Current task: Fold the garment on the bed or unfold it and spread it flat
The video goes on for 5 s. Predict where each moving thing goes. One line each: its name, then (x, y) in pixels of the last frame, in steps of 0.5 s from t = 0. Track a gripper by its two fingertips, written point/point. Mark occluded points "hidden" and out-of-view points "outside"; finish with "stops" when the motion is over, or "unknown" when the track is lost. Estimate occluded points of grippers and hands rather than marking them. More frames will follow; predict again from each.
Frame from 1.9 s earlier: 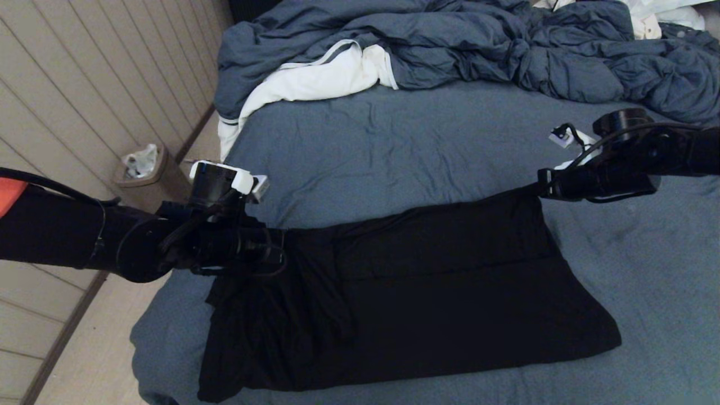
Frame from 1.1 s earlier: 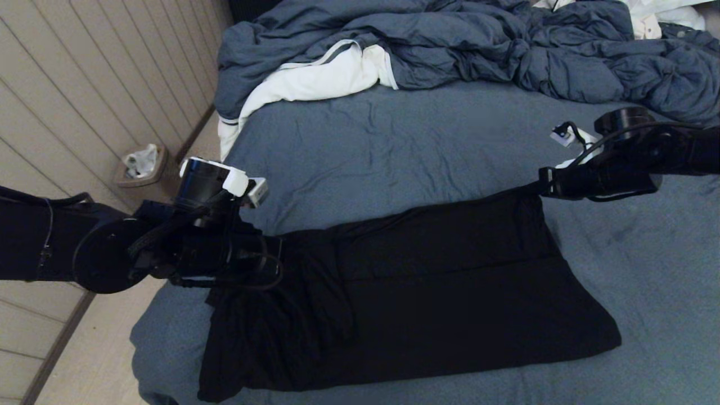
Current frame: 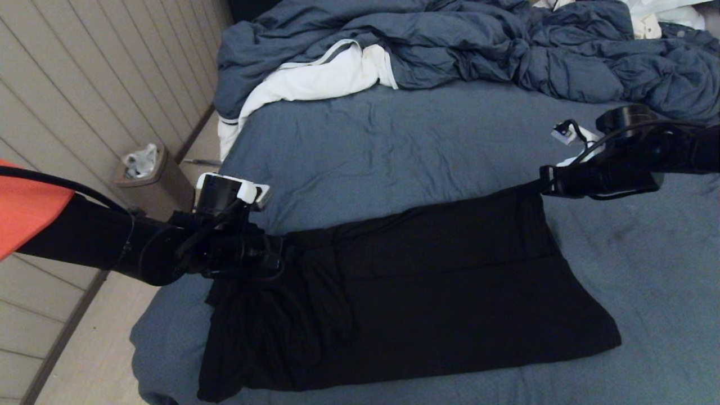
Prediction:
black garment: (403, 297) (403, 297) (403, 296) (403, 293) (403, 288) (401, 274) (401, 256) (400, 261) (400, 272) (401, 280) (401, 285)
robot's left gripper: (262, 241)/(306, 248) (269, 250)/(303, 256) (286, 240)/(288, 240) (284, 231)/(286, 231) (286, 217)/(289, 217) (286, 198)/(288, 198) (282, 180)/(284, 181) (274, 196)/(276, 196) (271, 223)/(273, 223) (277, 251)/(280, 251) (276, 270)/(278, 270)
robot's right gripper: (523, 190)/(524, 190) (522, 191)/(523, 191) (522, 191)/(523, 191) (523, 189)/(524, 189) (522, 187)/(523, 187) (519, 173)/(520, 173) (519, 160)/(520, 160) (525, 174)/(526, 175) (535, 198)/(536, 198) (563, 224)/(564, 224) (564, 253)/(565, 253)

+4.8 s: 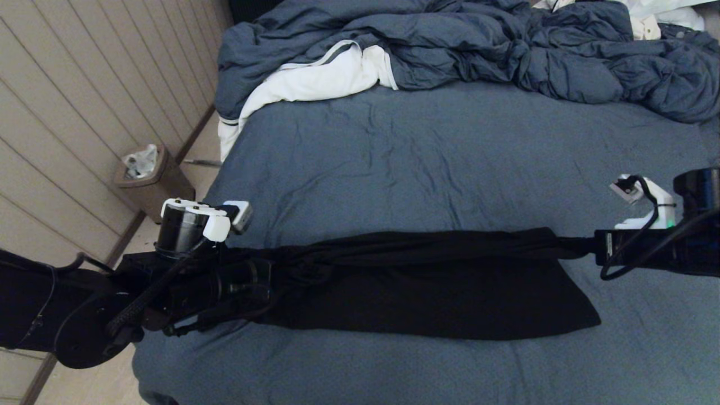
robot's left gripper: (276, 263)/(279, 263) (273, 276)/(278, 276) (258, 267)/(292, 269) (233, 257)/(280, 257) (238, 221)/(265, 218) (295, 236)/(296, 236) (310, 243)/(311, 243) (312, 238)/(313, 238) (313, 238)/(314, 238) (317, 242)/(318, 242) (317, 243)/(318, 243)
robot's right gripper: (567, 244)/(568, 244) (561, 258)/(562, 258) (556, 257)/(574, 256) (567, 243)/(597, 243) (556, 208)/(580, 213) (510, 218)/(542, 222) (500, 225)/(530, 226) (502, 226)/(537, 229) (510, 226)/(538, 227) (532, 241)/(533, 241) (536, 264)/(537, 264)

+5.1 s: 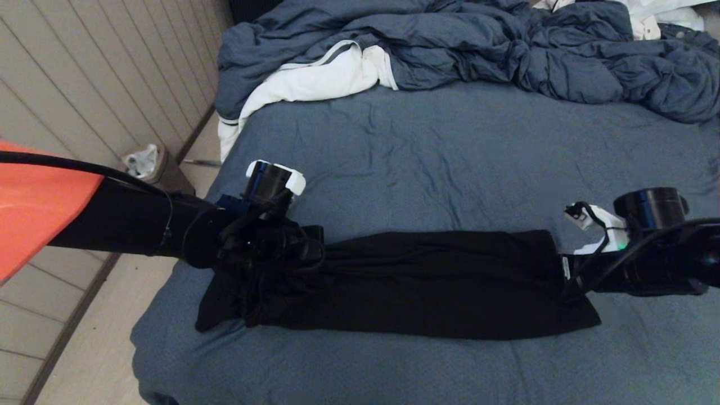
robot's left gripper: (318, 244)/(319, 244) (318, 244)/(319, 244) (325, 228)/(326, 228) (343, 249)/(344, 249) (342, 261)/(343, 261) (335, 279)/(336, 279) (332, 251)/(333, 251) (263, 249)/(264, 249) (220, 255)/(221, 254) (210, 252)/(211, 252) (209, 253)/(210, 253)
robot's right gripper: (540, 273)/(541, 273) (563, 298)/(565, 298) (556, 259)/(557, 259) (467, 237)/(468, 237) (421, 249)/(422, 249) (406, 261)/(407, 260) (423, 245)/(424, 245) (493, 233)/(494, 233) (580, 234)/(581, 234) (592, 251)/(604, 254) (574, 259)/(601, 266)

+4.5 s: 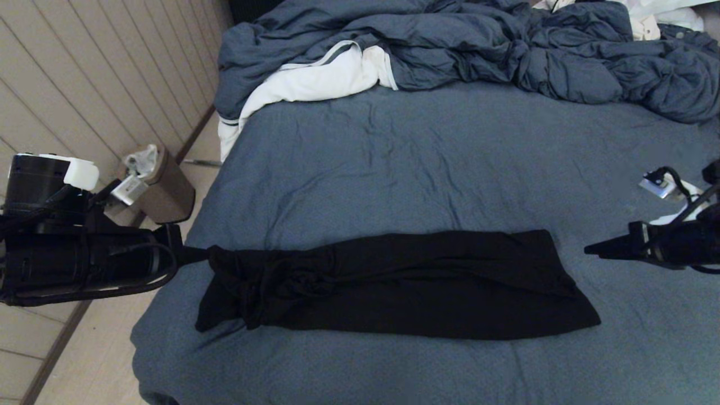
black garment: (401, 286) (401, 286) (401, 286) (401, 286) (401, 286) (401, 286) (400, 286) (400, 286) (404, 284) (430, 281) (479, 280)
robot's right gripper: (591, 251)/(604, 254) (572, 261)/(598, 267) (545, 278)/(575, 285) (534, 284)/(564, 290) (524, 285)/(549, 290) (521, 284)/(550, 290) (522, 282)/(549, 286) (534, 282)/(537, 282) (542, 276)/(543, 277) (580, 269)/(582, 269) (626, 267)/(628, 267)

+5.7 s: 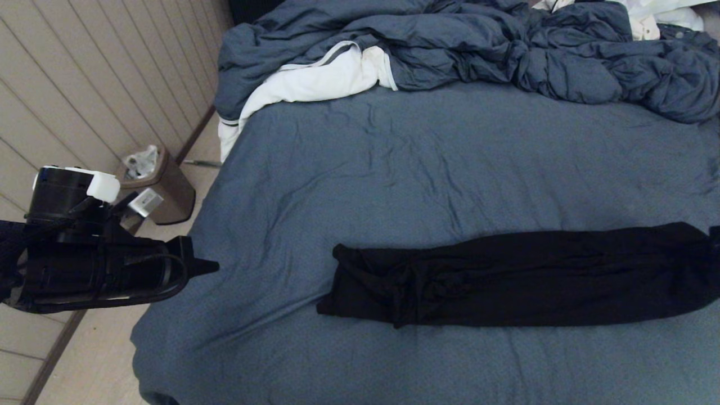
black garment: (533, 279) (487, 272) (441, 273) (427, 277) (421, 280) stops
robot's left gripper: (219, 265)/(220, 265) (217, 262)/(218, 262) (215, 260)/(216, 260) (215, 260)/(216, 260) (217, 263)/(218, 262) (218, 263)/(219, 263) (255, 224)/(256, 224) (354, 208)/(355, 207) (417, 233)/(418, 233) (409, 273)/(410, 273) (365, 280)/(366, 280)
robot's right gripper: (676, 255)/(679, 256) (555, 210)/(557, 210) (437, 196)/(439, 196) (377, 235)/(380, 234) (354, 247)/(376, 234) (366, 235)/(398, 220) (421, 227)/(450, 219) (456, 219)/(490, 218) (461, 209)/(496, 207) (469, 203)/(502, 203) (467, 206)/(501, 205)

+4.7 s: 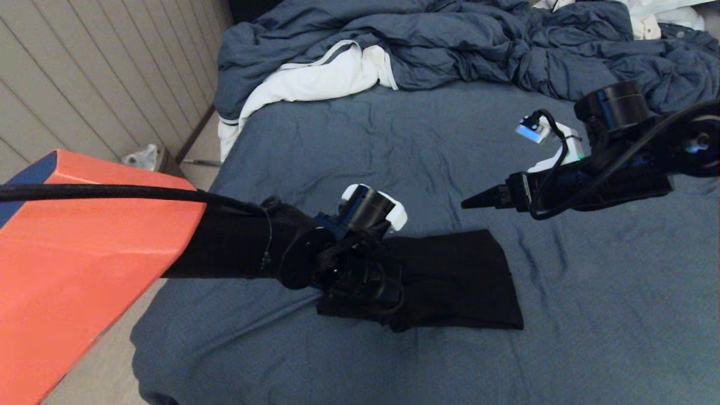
robot's left gripper: (385, 283)/(386, 283) (349, 276)/(350, 276) (304, 255)/(305, 255) (276, 243)/(277, 243) (297, 245)/(298, 244) (322, 240)/(323, 239) (308, 243)/(310, 243) (170, 242)/(171, 242) outside/(2, 368) outside outside
robot's right gripper: (468, 204)/(502, 203) (465, 208)/(499, 207) (472, 209)/(490, 208) (477, 210)/(478, 210) (476, 233)/(477, 233) (516, 247)/(517, 247) (531, 259)/(532, 259) (601, 275)/(602, 275) (625, 364)/(626, 362) outside outside

